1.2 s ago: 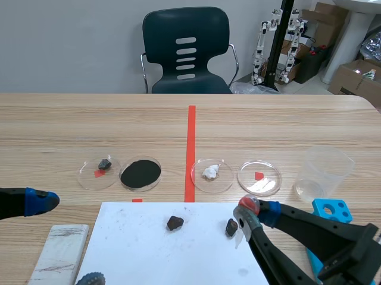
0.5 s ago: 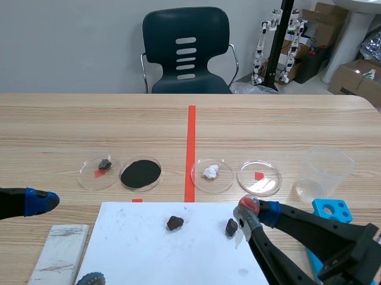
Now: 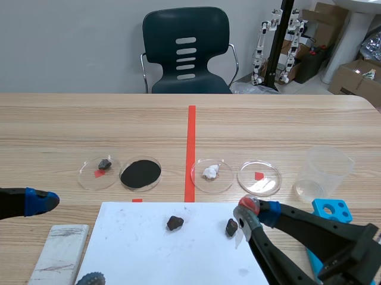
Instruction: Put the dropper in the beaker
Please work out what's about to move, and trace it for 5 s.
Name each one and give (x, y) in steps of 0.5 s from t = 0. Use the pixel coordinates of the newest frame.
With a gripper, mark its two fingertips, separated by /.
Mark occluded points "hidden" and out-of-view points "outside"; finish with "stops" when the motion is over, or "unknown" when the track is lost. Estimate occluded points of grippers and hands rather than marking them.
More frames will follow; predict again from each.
clear plastic dropper with red bulb: (245, 218) (300, 155) (331, 127) (345, 122) (341, 144) (335, 156) (316, 161) (311, 162) stops
right gripper: (239, 211)/(252, 205) (300, 145)/(316, 139) (334, 113)/(351, 110) (351, 106)/(366, 105) (348, 126)/(360, 125) (344, 139)/(354, 138) (328, 150)/(366, 142) (326, 156)/(377, 150) (326, 157)/(380, 152) stops

